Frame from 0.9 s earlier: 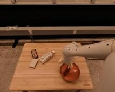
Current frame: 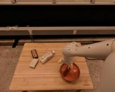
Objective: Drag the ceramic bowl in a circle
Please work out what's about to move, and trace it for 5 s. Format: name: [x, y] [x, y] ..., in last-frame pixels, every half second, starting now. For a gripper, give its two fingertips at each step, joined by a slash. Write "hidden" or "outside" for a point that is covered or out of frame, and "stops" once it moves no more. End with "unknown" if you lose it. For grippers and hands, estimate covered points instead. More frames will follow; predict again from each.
reddish-brown ceramic bowl: [70, 72] [70, 72] [70, 72] [70, 72] [70, 72] [70, 72] [70, 72] [68, 74] [63, 76] [55, 73] [55, 67]
dark brown snack bar: [67, 71] [67, 71] [67, 71] [67, 71] [67, 71] [67, 71] [67, 71] [66, 74] [64, 77] hidden hidden
robot's right gripper: [59, 64]/[71, 67] [59, 64]/[71, 67] [59, 64]/[71, 67] [59, 64]/[71, 67] [55, 65]/[68, 67] [54, 66]/[65, 67] [58, 68]/[63, 68] [60, 71]/[60, 71] [55, 74]/[55, 74] [45, 71]/[46, 71] [44, 65]/[45, 65]

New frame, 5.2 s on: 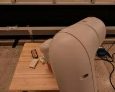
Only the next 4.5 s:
reddish-brown ceramic bowl: [56, 65] [65, 68] [65, 76] [59, 82] [51, 74] [49, 66] [56, 62] hidden hidden hidden
dark brown snack bar: hidden hidden [69, 78] [61, 84] [54, 76] [53, 68] hidden hidden hidden hidden
robot's right gripper: [47, 63]/[48, 63] [55, 66]/[56, 66] [56, 73]/[57, 73] [50, 79]/[51, 79] [42, 73]/[43, 73] [41, 65]/[42, 65] [46, 61]/[51, 61] [49, 64]/[61, 64] [48, 67]/[60, 66] [48, 67]/[60, 66]

